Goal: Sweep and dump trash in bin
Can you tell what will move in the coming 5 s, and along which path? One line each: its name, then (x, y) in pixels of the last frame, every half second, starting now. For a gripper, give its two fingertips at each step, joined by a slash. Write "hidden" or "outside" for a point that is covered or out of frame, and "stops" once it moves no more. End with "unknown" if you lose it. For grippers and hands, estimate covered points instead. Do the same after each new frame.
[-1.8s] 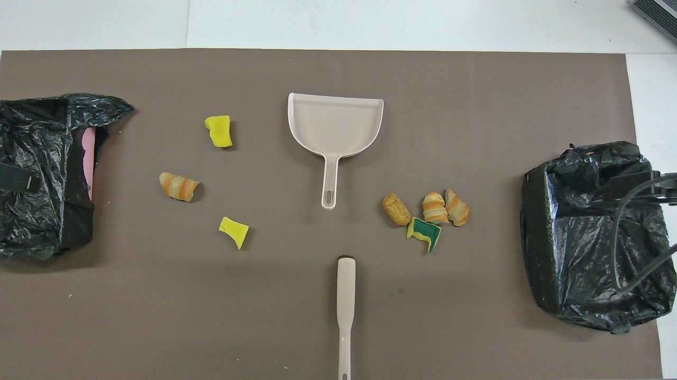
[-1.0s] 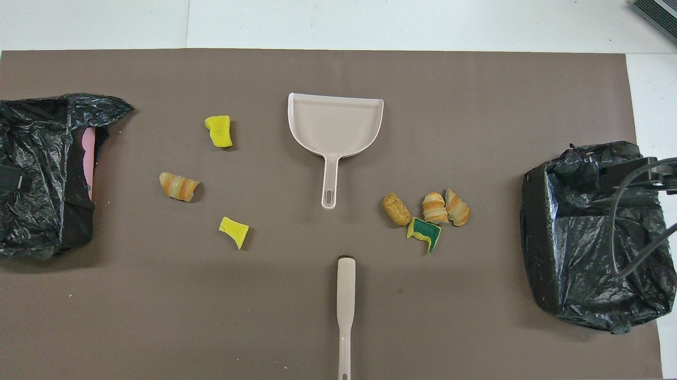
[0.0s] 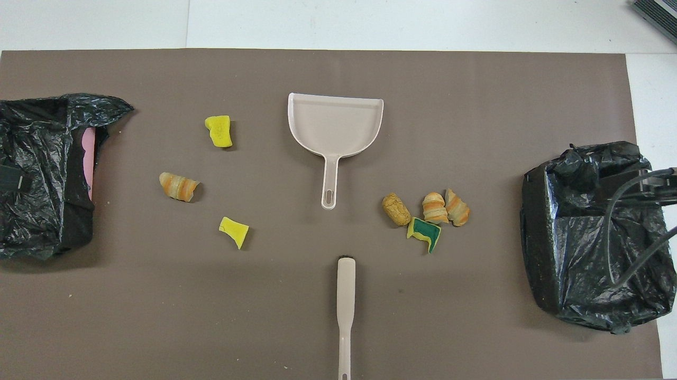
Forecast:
beige dustpan: (334, 135) (334, 135) (334, 135) (334, 135) (334, 135) (334, 135) (334, 135) (334, 135) (334, 135) (360, 115) (414, 131)
robot's left gripper: (24, 185)/outside (24, 185)/outside (24, 185)/outside (29, 185)/outside (107, 209)/(47, 195) (213, 285)/(156, 269) (302, 346)/(250, 335) (351, 374)/(306, 366) (367, 365)/(326, 359) stops
robot's right gripper: (658, 197)/(598, 195) (655, 199)/(596, 197) (614, 195)/(556, 194) (527, 177)/(476, 171) (428, 164)/(385, 155) (377, 157)/(337, 148) (359, 163)/(320, 156) (349, 173)/(312, 170) (337, 172)/(325, 171) (373, 150)/(360, 151) (446, 168)/(433, 175)

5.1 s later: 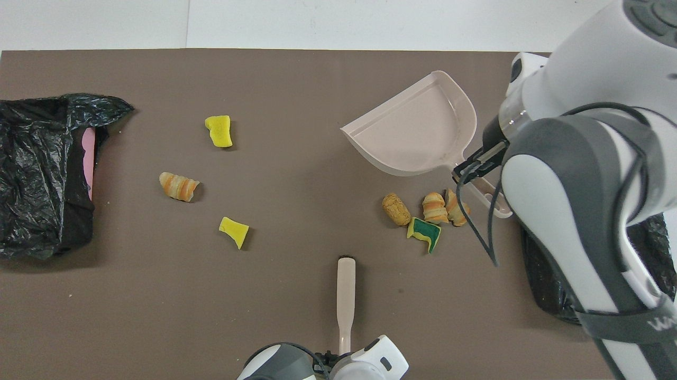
beige dustpan: (425, 135) (437, 178) (429, 187) (412, 198) (385, 207) (352, 219) (329, 223) (318, 225) stops
beige hand brush: (346, 319) (346, 319) (333, 304) (307, 275) (238, 220) (161, 185) (126, 187) (144, 217) (195, 250) (245, 265) (284, 256)
tapered yellow sponge piece: (235, 231) (235, 231) (235, 231) (235, 231) (235, 231) (235, 231) (235, 231) (235, 231) (241, 237) (265, 239) (311, 248)
long striped croissant piece: (179, 187) (179, 187) (179, 187) (179, 187) hidden (179, 187) (179, 187) (179, 187) (221, 206) (265, 210) (313, 219)
robot's left gripper: (364, 359)/(331, 355) (356, 358)/(336, 356) (346, 354)/(335, 353) (318, 312)/(307, 312) (249, 253)/(237, 254) (168, 213)/(156, 214) (132, 217)/(120, 217) (151, 248)/(138, 248) (199, 280)/(188, 282) (258, 295)/(246, 297) (298, 296)/(287, 296)
robot's right gripper: (466, 171)/(453, 179) (495, 200)/(486, 213) (488, 203)/(481, 217) (465, 214)/(459, 227) (434, 223)/(429, 236) (400, 227)/(396, 240) (379, 234)/(374, 246) (368, 238)/(363, 251) (368, 239)/(363, 251) stops

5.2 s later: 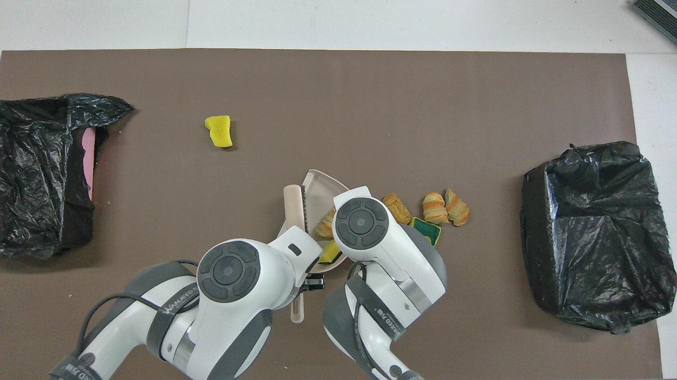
beige hand brush: (295, 251) (262, 209) (206, 148) (171, 118) (174, 126) (190, 152) (229, 195) (255, 224) (264, 238) (269, 243) (259, 247)
yellow sponge piece: (219, 131) (219, 131) (219, 131) (219, 131) (220, 132) (232, 141) (272, 172) (303, 192) (318, 195) (314, 189) (323, 188)
robot's left gripper: (305, 285)/(293, 286) (270, 245)/(258, 244) (206, 184)/(194, 181) (160, 146)/(149, 141) (160, 153)/(151, 147) (175, 180)/(166, 174) (218, 225)/(210, 218) (241, 257)/(232, 251) (262, 278)/(251, 273) (261, 274)/(249, 270) (261, 275)/(249, 276)

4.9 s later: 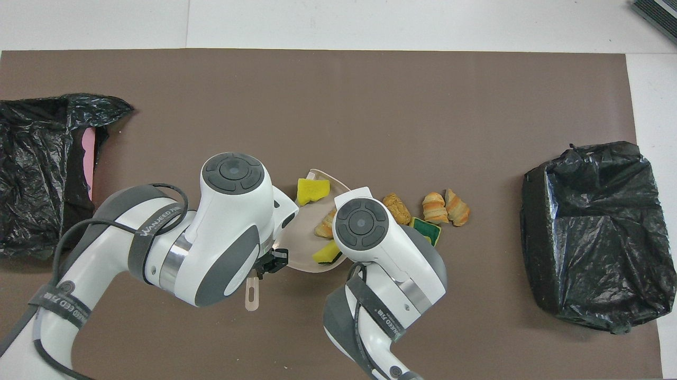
beige dustpan: (319, 227) (366, 223) (470, 204) (577, 193) (654, 231) (664, 257) (666, 254) (674, 255) (676, 269) (646, 266) (580, 212)
beige hand brush: (257, 243) (263, 261) (284, 297) (299, 325) (308, 336) stops
yellow sponge piece: (312, 190) (358, 184) (452, 164) (548, 152) (607, 194) (610, 228) (594, 231) (587, 232) (591, 233) hidden hidden
tapered yellow sponge piece: (327, 252) (374, 249) (473, 233) (578, 224) (658, 256) (660, 274) (643, 269) (599, 271) (584, 273) hidden (584, 273)
long striped croissant piece: (330, 224) (378, 219) (476, 200) (578, 188) (650, 219) (650, 241) (634, 235) (617, 230) (609, 233) hidden hidden
robot's left gripper: (260, 273)/(247, 273) (270, 290)/(258, 292) (300, 335)/(289, 337) (310, 367)/(298, 368) outside outside outside (340, 368)/(301, 372) (332, 287)/(288, 282) (252, 202)/(203, 195) (159, 170)/(102, 165)
robot's right gripper: (372, 243)/(367, 255) (422, 242)/(415, 254) (515, 225)/(508, 238) (655, 208)/(652, 223) outside outside outside outside outside outside (664, 255)/(650, 270)

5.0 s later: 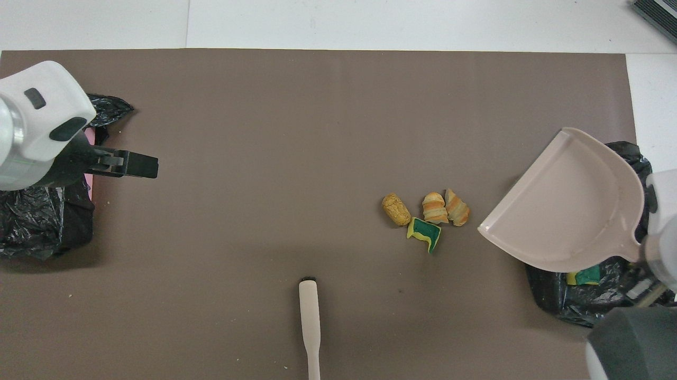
beige dustpan: (577, 209) (533, 186) (364, 129) (309, 133) (299, 146) stops
beige hand brush: (310, 340) (310, 340) (310, 340) (310, 340) (310, 340) (310, 340) (310, 340) (310, 340) (310, 340) (331, 331) (355, 321)
robot's left gripper: (155, 170)/(98, 164) (118, 175)/(61, 168) (98, 189)/(40, 173) (87, 187)/(28, 172) (81, 186)/(22, 171) (87, 186)/(28, 170) (149, 165)/(89, 158) (254, 159)/(204, 158) (311, 171)/(269, 173) (322, 182)/(284, 183) (320, 183)/(290, 183)
robot's right gripper: (658, 253)/(644, 268) (502, 200)/(486, 208) (370, 176)/(355, 177) (316, 177)/(302, 177) (309, 185)/(293, 186) (320, 221)/(276, 224) (327, 323)/(283, 332) (338, 368)/outside outside outside (366, 371)/(354, 375)

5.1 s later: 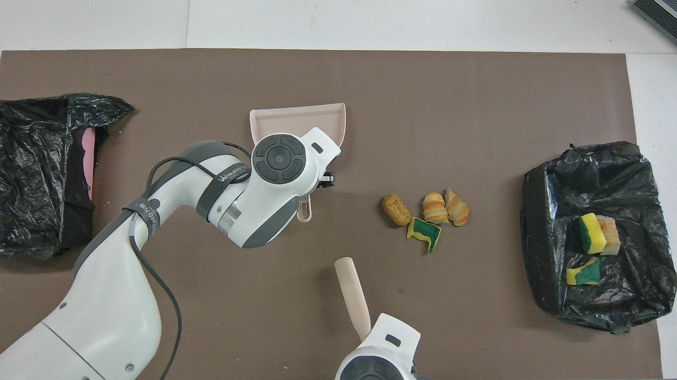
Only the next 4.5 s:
beige dustpan: (299, 146) (297, 135) (294, 141) (294, 152) (300, 182) (311, 203) (308, 206) (307, 208) (301, 211) (295, 217)
beige hand brush: (360, 319) (414, 277) (492, 240) (507, 228) (475, 227) (415, 242) (384, 248) (404, 247) (426, 276) (425, 290)
oval golden bread roll: (397, 209) (397, 209) (397, 209) (397, 209) (394, 209) (357, 214) (307, 230) hidden hidden hidden
striped croissant piece: (435, 208) (435, 208) (435, 208) (435, 208) (431, 209) (379, 218) (325, 231) (316, 230) (308, 233) (301, 239)
striped croissant piece: (457, 208) (457, 208) (457, 208) (457, 208) (451, 209) (395, 218) (349, 222) (343, 215) (338, 219) (335, 224)
green and yellow sponge piece: (425, 233) (425, 233) (425, 233) (425, 233) (423, 234) (396, 251) (369, 266) stops
robot's left gripper: (317, 182)/(293, 183) (302, 173)/(289, 172) (275, 178)/(263, 171) (247, 189)/(241, 177) (260, 212)/(257, 199) (259, 220)/(257, 207) (259, 224)/(255, 204) (257, 220)/(255, 207) (247, 217)/(247, 204) (236, 233)/(237, 219)
robot's right gripper: (380, 369)/(368, 373) (424, 330)/(411, 332) (508, 280)/(494, 282) (511, 260)/(499, 263) (473, 266)/(462, 269) (414, 281)/(403, 284) (366, 283)/(355, 284) (408, 289)/(396, 290) (445, 334)/(433, 335) (398, 334)/(387, 336)

